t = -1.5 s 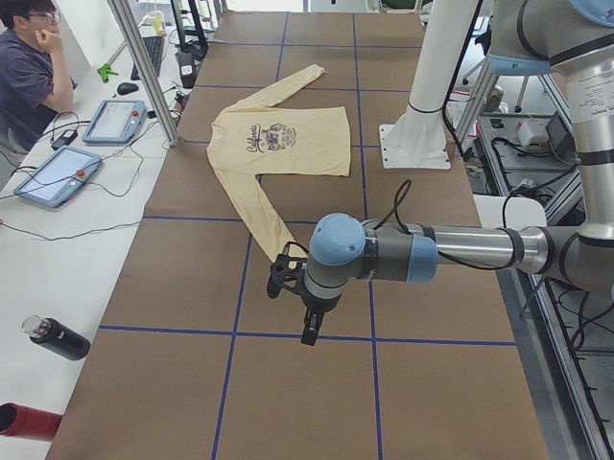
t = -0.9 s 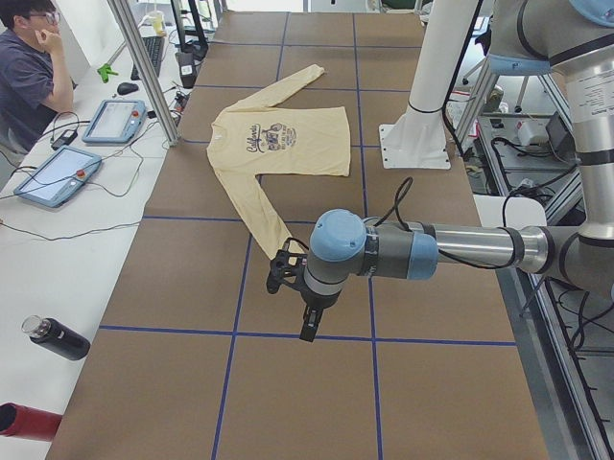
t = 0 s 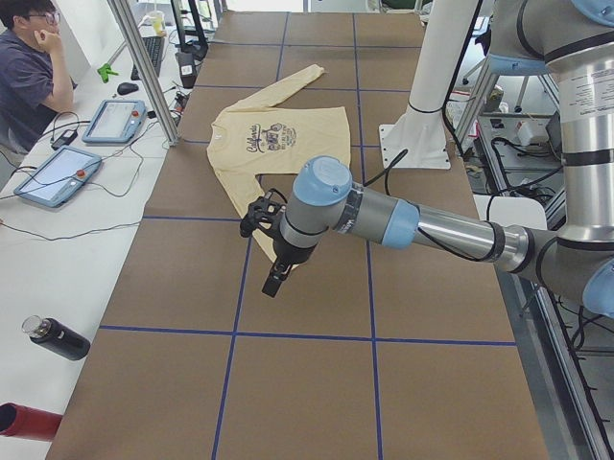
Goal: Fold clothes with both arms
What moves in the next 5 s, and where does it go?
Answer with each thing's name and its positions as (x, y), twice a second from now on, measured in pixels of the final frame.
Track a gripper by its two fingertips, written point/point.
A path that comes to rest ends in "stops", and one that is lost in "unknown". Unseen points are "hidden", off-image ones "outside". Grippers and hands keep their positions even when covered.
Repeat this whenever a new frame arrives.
robot's left gripper: (267, 290)/(285, 260) (228, 272)/(254, 247) (216, 269)/(243, 245) stops
robot's right gripper: (319, 2)/outside (316, 1)/outside (312, 5)/outside (310, 27)/(309, 21) (310, 51)/(311, 45) (309, 64)/(309, 58) (311, 67)/(312, 62) (313, 68)/(313, 63) (313, 69)/(314, 65) (313, 67)/(313, 67) (302, 56)/(302, 56)

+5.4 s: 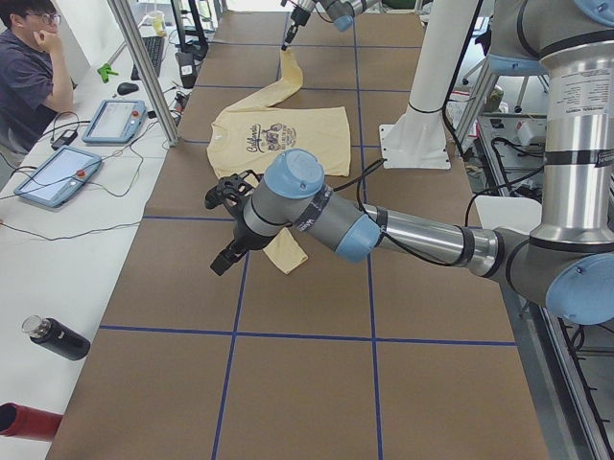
robot's left gripper: (219, 270)/(246, 246) (219, 271)/(246, 247) (219, 273)/(246, 249) (220, 276)/(246, 251) (220, 276)/(246, 251) (223, 255)/(252, 234) (247, 231)/(269, 210) (264, 237)/(278, 214) (276, 245)/(286, 223) (283, 253)/(293, 234) (289, 255)/(298, 240)
robot's right gripper: (277, 51)/(277, 51) (249, 55)/(249, 55) (229, 82)/(229, 82) (226, 116)/(227, 116) (222, 123)/(232, 116) (221, 106)/(235, 94) (242, 74)/(248, 61) (274, 37)/(273, 27) (302, 18)/(299, 9) (314, 11)/(312, 2) (315, 11)/(313, 2)

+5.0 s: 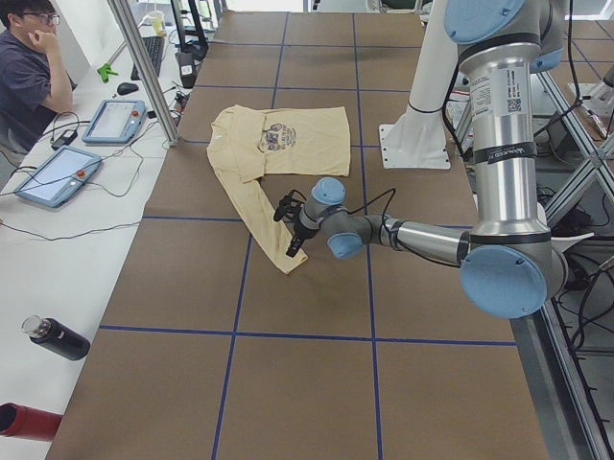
pale yellow long-sleeve shirt: (268, 161) (268, 161) (268, 161) (268, 161) (268, 161) (268, 160) (270, 156) (272, 150) (274, 147) stops
robot's left gripper: (290, 255)/(298, 240) (293, 257)/(300, 245) (296, 260)/(302, 248) (299, 261)/(304, 251) (301, 257)/(301, 257) (293, 245)/(293, 244) (271, 189)/(271, 189) (259, 137)/(259, 137) (256, 103)/(256, 103) (267, 95)/(267, 94) (271, 89)/(272, 81)

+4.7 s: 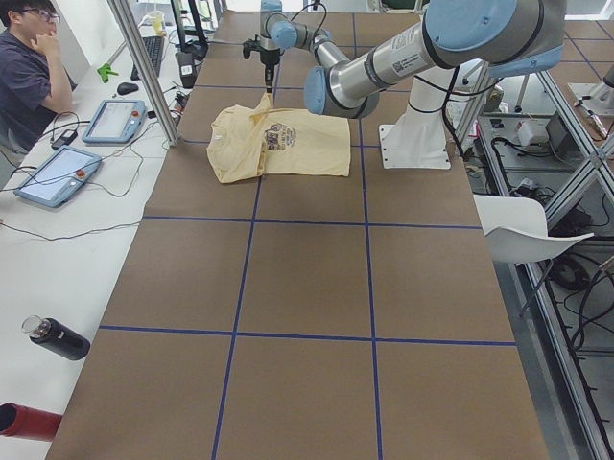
robot's left gripper: (270, 92)/(271, 90) (272, 85)/(274, 74) (279, 108)/(285, 93) (301, 139)/(308, 123) (323, 158)/(328, 140) (338, 171)/(341, 154) (340, 175)/(342, 165) (342, 176)/(342, 168) (347, 177)/(347, 169) stops
robot's right gripper: (315, 11)/(313, 2) (311, 10)/(310, 1) (309, 14)/(310, 8) (314, 37)/(316, 30) (326, 66)/(329, 59) (334, 78)/(336, 70) (334, 83)/(335, 75) stops

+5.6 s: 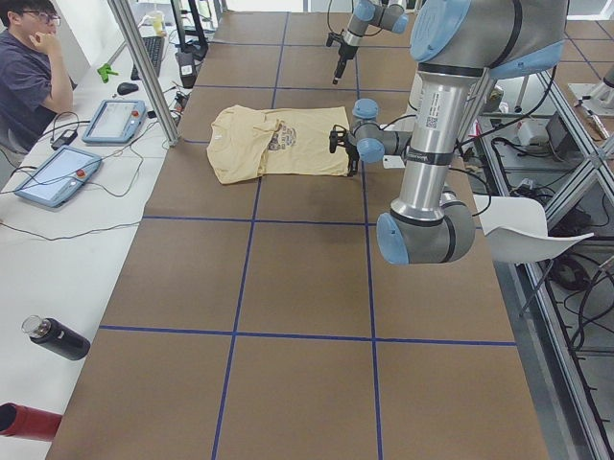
robot's right gripper: (334, 85)/(336, 76) (334, 85)/(336, 77) (334, 86)/(336, 77) (336, 93)/(338, 85) (338, 106)/(340, 99) (341, 111)/(342, 108) stops

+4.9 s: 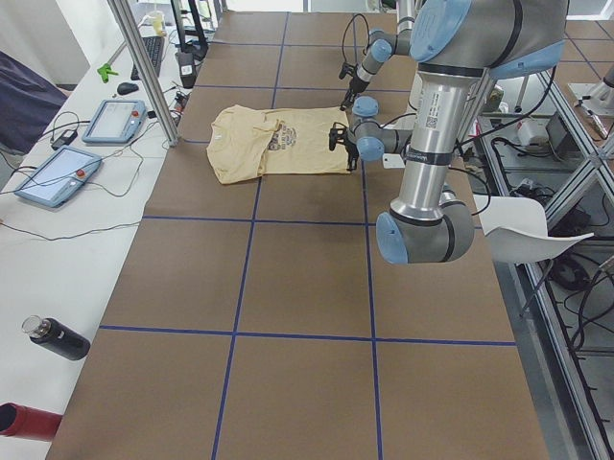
pale yellow long-sleeve shirt: (275, 143) (279, 139) (285, 136) (303, 140) (315, 143) (305, 146) (301, 149) stops
robot's left gripper: (349, 170)/(349, 170) (349, 167)/(349, 167) (360, 141)/(360, 141) (384, 113)/(384, 112) (360, 129)/(360, 129) (311, 134)/(311, 134) (283, 151)/(283, 151) (271, 170)/(271, 170) (265, 170)/(270, 162) (281, 174)/(289, 156) (312, 180)/(316, 162)
robot's right gripper: (341, 111)/(342, 107) (341, 108)/(341, 108) (345, 88)/(345, 87) (372, 61)/(372, 61) (348, 75)/(348, 75) (311, 76)/(311, 75) (287, 87)/(288, 87) (273, 103)/(273, 102) (266, 98)/(269, 93) (267, 90)/(270, 80) (269, 84)/(271, 75)

